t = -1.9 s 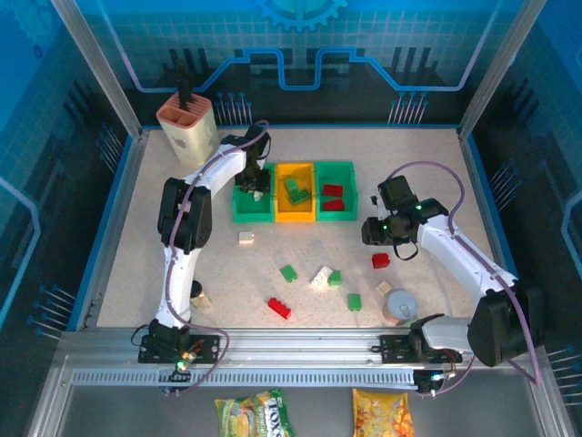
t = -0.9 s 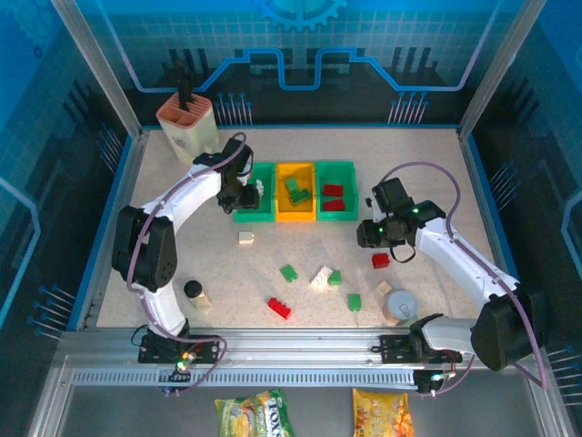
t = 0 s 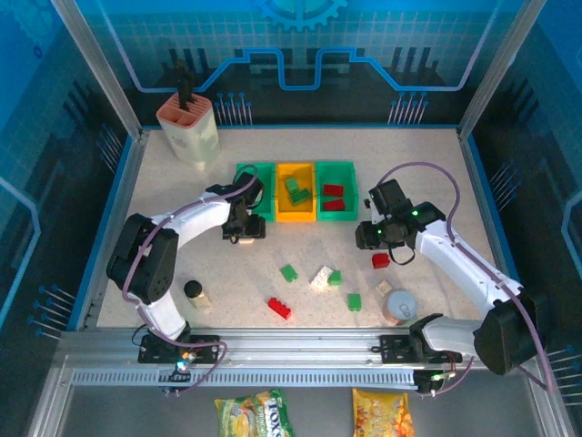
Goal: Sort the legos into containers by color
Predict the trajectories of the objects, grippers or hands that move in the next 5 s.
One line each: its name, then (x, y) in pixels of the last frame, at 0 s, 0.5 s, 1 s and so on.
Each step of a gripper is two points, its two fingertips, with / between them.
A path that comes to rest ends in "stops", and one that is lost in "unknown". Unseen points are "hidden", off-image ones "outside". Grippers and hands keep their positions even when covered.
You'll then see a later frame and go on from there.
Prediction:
small white lego brick: (246, 238) (246, 238) (246, 238) (246, 238) hidden hidden hidden hidden (254, 186) stops
robot's left gripper: (237, 235)/(258, 235) (238, 236)/(257, 236) (236, 238)/(256, 237) (238, 239)/(256, 238) (239, 239)/(252, 238) (237, 234)/(250, 233) (245, 197)/(257, 195) (249, 183)/(262, 182) (249, 189)/(262, 187) (247, 187)/(262, 186) (246, 180)/(264, 178)

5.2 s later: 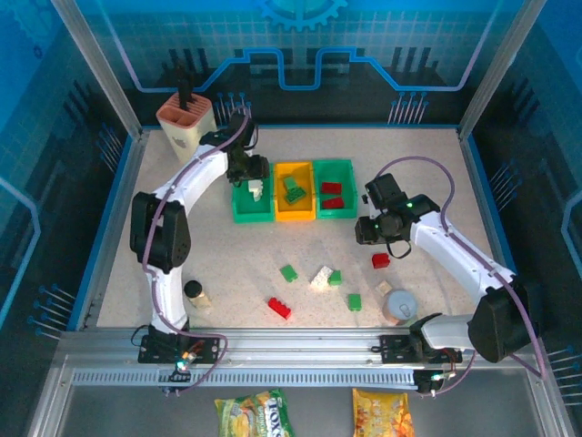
small red lego brick: (380, 260) (380, 260) (380, 260) (380, 260) (377, 261) (358, 229) (339, 198) (331, 184) (327, 179) stops
robot's left gripper: (244, 177)/(263, 175) (229, 195)/(249, 193) (212, 211)/(232, 210) (212, 212)/(232, 211) (213, 212)/(233, 211) (208, 222)/(229, 221) (210, 222)/(230, 221) stops
robot's right gripper: (362, 236)/(373, 235) (371, 242)/(385, 242) (373, 250)/(393, 251) (371, 259)/(389, 259) (371, 262)/(384, 262) (355, 230)/(367, 230) (333, 195)/(345, 195) (321, 179)/(333, 179) (319, 176)/(333, 177) (320, 176)/(335, 177) (328, 189)/(344, 190)

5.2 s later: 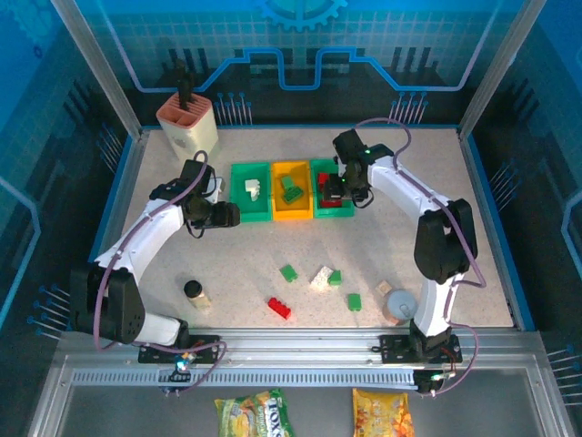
large white lego brick: (321, 279) (321, 279) (321, 279) (321, 279) (320, 278) (315, 273) (297, 249) (270, 220) (257, 203) stops
robot's left gripper: (215, 221)/(235, 220) (217, 222)/(237, 221) (217, 222)/(237, 221) (217, 222)/(237, 221) (217, 222)/(237, 221) (216, 222)/(235, 220) (212, 219)/(231, 217) (204, 214)/(224, 212) stops
robot's right gripper: (329, 199)/(345, 199) (325, 233)/(341, 229) (316, 265)/(332, 251) (314, 287)/(330, 267) (317, 288)/(329, 272) (313, 281)/(325, 266) (288, 257)/(305, 249) (253, 222)/(271, 221) (239, 201)/(256, 204) (242, 199)/(261, 202) (244, 197)/(266, 200)

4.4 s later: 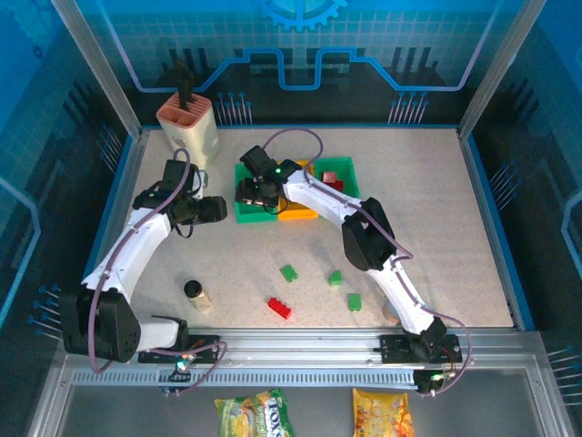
robot's right gripper: (242, 199)/(259, 202) (243, 197)/(265, 200) (245, 192)/(269, 196) (246, 188)/(270, 189) (271, 223)/(294, 217) (285, 262)/(304, 251) (283, 279)/(300, 270) (285, 281)/(299, 274) (288, 282)/(299, 275) (289, 280)/(298, 275) (303, 253)/(313, 249)

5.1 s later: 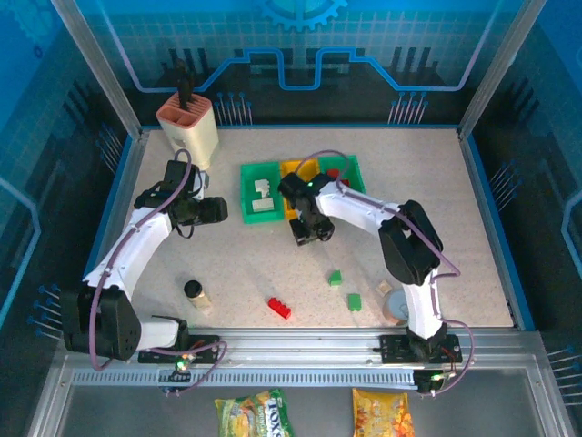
green lego brick: (335, 278) (335, 278) (335, 278) (335, 278) (335, 278) (335, 278) (335, 278) (335, 278) (335, 278) (332, 271) (327, 259)
robot's right gripper: (305, 243)/(314, 240) (300, 196)/(310, 195) (298, 184)/(308, 184) (297, 180)/(310, 180) (298, 172)/(312, 173) (310, 203)/(325, 201) (323, 251)/(337, 247) (331, 267)/(348, 265) (325, 277)/(342, 275) (326, 279)/(339, 278) (326, 276)/(337, 274)

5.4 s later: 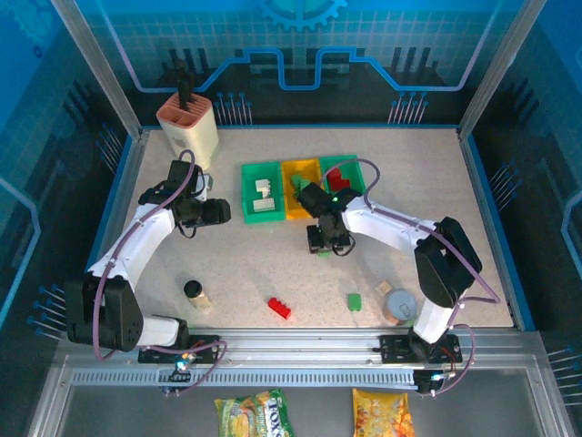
green lego brick: (324, 249) (313, 200) (309, 197) stops
long red lego brick: (279, 308) (279, 308) (279, 308) (279, 308) (279, 308) (279, 308) (279, 308) (279, 308) (280, 309) (285, 300) (306, 270)
robot's left gripper: (206, 218)/(226, 215) (206, 218)/(226, 215) (206, 218)/(226, 215) (206, 218)/(226, 215) (208, 221)/(228, 218) (237, 242)/(258, 241) (246, 284)/(268, 281) (261, 308)/(284, 301) (274, 310)/(285, 306) (279, 301)/(287, 299) (311, 257)/(319, 256)
robot's right gripper: (318, 250)/(328, 249) (306, 201)/(316, 201) (304, 197)/(314, 196) (303, 198)/(317, 197) (314, 193)/(329, 193) (336, 221)/(350, 220) (347, 226)/(361, 226) (352, 227)/(365, 227) (352, 228)/(365, 228) (357, 231)/(370, 231) (381, 234)/(393, 237)

